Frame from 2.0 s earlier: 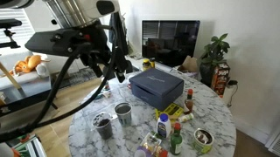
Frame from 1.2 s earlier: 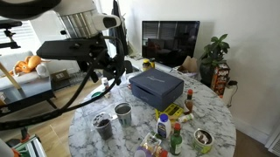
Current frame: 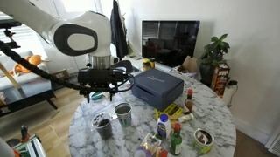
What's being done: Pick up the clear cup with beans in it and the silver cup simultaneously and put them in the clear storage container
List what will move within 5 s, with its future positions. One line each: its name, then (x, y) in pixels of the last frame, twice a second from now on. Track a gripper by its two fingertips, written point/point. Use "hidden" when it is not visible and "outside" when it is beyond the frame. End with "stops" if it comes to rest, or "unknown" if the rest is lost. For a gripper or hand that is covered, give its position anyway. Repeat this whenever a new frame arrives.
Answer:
clear cup with beans: (103, 126) (103, 126) (103, 126) (103, 126) (103, 126) (103, 126) (103, 126) (103, 126) (105, 125) (108, 123) (112, 121)
gripper: (110, 101)/(90, 102) (110, 104)/(91, 106) (113, 108)/(96, 113) (117, 109)/(101, 115) (121, 109)/(107, 117) (121, 110)/(107, 118) (121, 111)/(108, 119) (120, 114)/(109, 120) (119, 115)/(112, 119) (118, 115)/(116, 117) (118, 114)/(117, 115)

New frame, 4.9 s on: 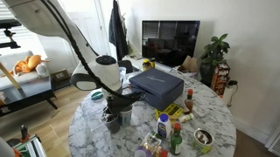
clear cup with beans: (112, 121) (113, 121) (115, 122) (106, 112) (97, 103) (89, 94) (92, 94) (95, 98) (95, 103) (95, 108) (96, 110)
silver cup: (125, 114) (127, 115) (129, 114) (121, 105) (114, 97) (107, 89) (109, 90) (111, 95) (109, 100) (109, 104) (111, 106)
gripper: (118, 114)/(117, 115) (120, 115)/(119, 115) (122, 114)/(121, 115) (118, 109)/(117, 110) (111, 95)/(110, 96) (99, 87)/(98, 88) (100, 88)/(98, 89) (104, 94)/(102, 94) (103, 98)/(102, 99) (103, 103)/(102, 104) (105, 104)/(100, 106)

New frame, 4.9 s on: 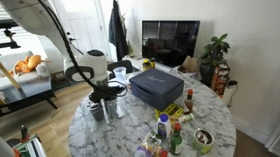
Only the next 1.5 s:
gripper: (105, 104)/(101, 105) (109, 101)/(97, 105) (110, 94)/(96, 99) (107, 90)/(92, 92)

